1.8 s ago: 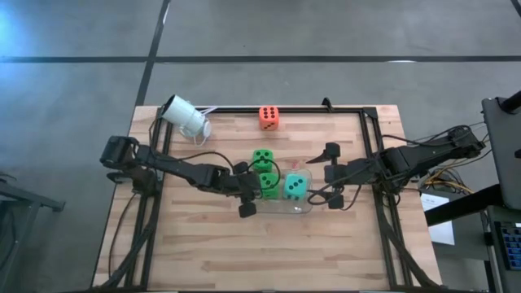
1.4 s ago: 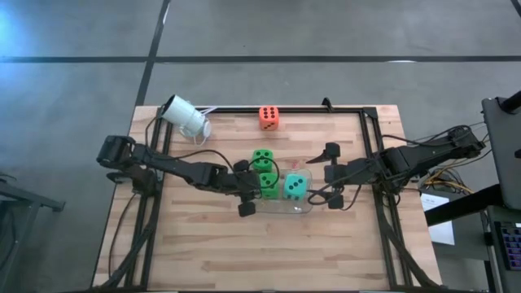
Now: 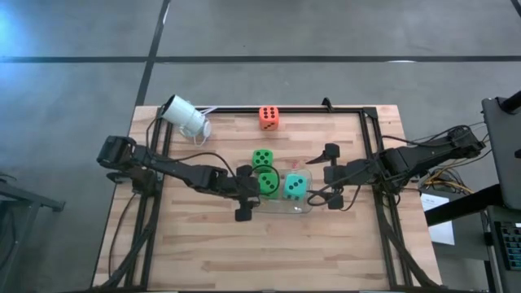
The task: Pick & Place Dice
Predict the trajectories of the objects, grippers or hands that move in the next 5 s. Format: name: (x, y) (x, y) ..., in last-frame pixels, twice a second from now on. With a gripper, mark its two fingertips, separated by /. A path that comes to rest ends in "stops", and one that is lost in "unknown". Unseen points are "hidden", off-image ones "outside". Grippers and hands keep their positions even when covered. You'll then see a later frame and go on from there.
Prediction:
robot's left gripper: (260, 191)/(260, 203) (260, 192)/(259, 203) (260, 195)/(259, 201) (260, 195)/(259, 201) (260, 194)/(259, 202) (260, 195)/(260, 200) (261, 193)/(259, 202) (262, 192)/(260, 200) (262, 187)/(261, 195) (264, 186)/(263, 194) (256, 178)/(256, 186)

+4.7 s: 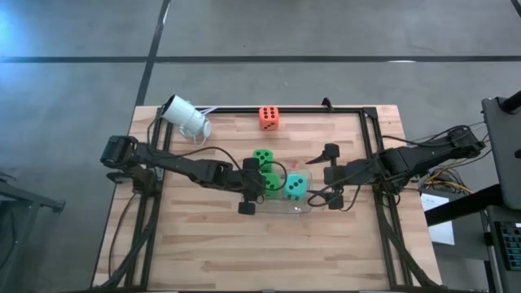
robot's left gripper: (265, 185)/(264, 193) (246, 172)/(246, 180) (234, 164)/(236, 171) (242, 169)/(243, 175) (243, 174)/(244, 181) (243, 171)/(244, 178) (245, 172)/(246, 179) (245, 173)/(246, 179) (246, 175)/(246, 178) (245, 172)/(245, 175) (240, 164)/(241, 167)

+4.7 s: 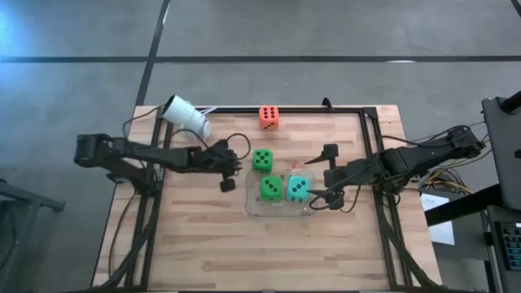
robot's left gripper: (242, 166)/(242, 169) (243, 175)/(243, 179) (249, 188)/(249, 192) (254, 193)/(253, 196) (251, 190)/(251, 198) (253, 189)/(253, 197) (248, 190)/(248, 198) (252, 191)/(251, 199) (253, 200)/(253, 208) (257, 205)/(256, 213) (257, 205)/(256, 213)

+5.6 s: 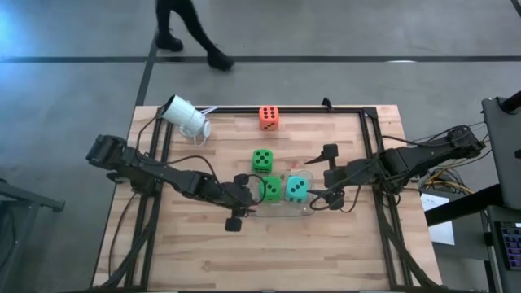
robot's left gripper: (257, 206)/(256, 212) (257, 203)/(257, 208) (258, 200)/(256, 211) (261, 199)/(261, 204) (266, 196)/(265, 204) (265, 193)/(264, 203) (268, 193)/(267, 202) (263, 180)/(262, 189) (251, 169)/(251, 179) (230, 163)/(231, 173) (222, 163)/(223, 173)
robot's right gripper: (307, 190)/(305, 164) (307, 190)/(305, 165) (307, 190)/(305, 165) (307, 190)/(305, 165) (307, 190)/(305, 164) (307, 190)/(305, 165) (307, 190)/(305, 165) (307, 190)/(305, 165) (305, 183)/(307, 158) (305, 177)/(310, 152) (305, 177)/(309, 152)

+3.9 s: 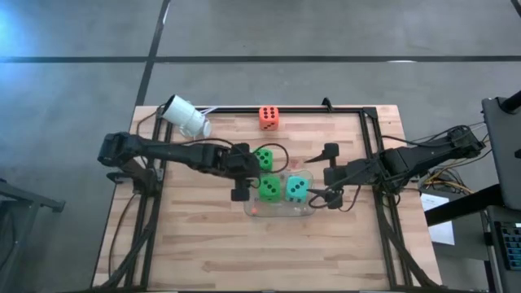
robot's left gripper: (253, 170)/(253, 179) (233, 164)/(233, 173) (222, 163)/(223, 172) (223, 163)/(224, 173) (224, 162)/(225, 172) (224, 163)/(225, 172) (224, 168)/(224, 177) (224, 172)/(224, 182) stops
robot's right gripper: (306, 188)/(305, 163) (305, 177)/(310, 152) (305, 177)/(309, 152) (299, 159)/(308, 137) (275, 125)/(291, 113) (269, 117)/(287, 110) (254, 119)/(272, 114) (260, 114)/(278, 111) stops

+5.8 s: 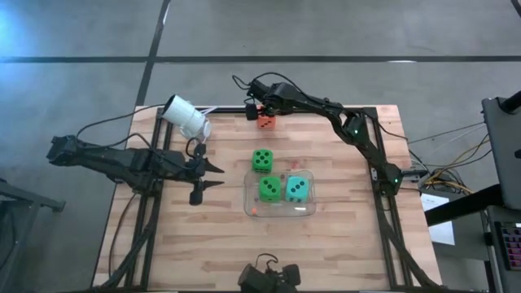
large orange die: (265, 117) (264, 117) (264, 117) (264, 117) (264, 117) (264, 117) (264, 117) (264, 118) (267, 119) (273, 122) (275, 122)
robot's right gripper: (256, 117)/(274, 115) (255, 117)/(272, 115) (255, 117)/(272, 114) (256, 117)/(273, 115) (257, 117)/(272, 115) (256, 117)/(272, 115) (257, 118)/(273, 116) (257, 117)/(272, 115) (261, 122)/(275, 116) (267, 125)/(281, 117) (269, 125)/(281, 116)

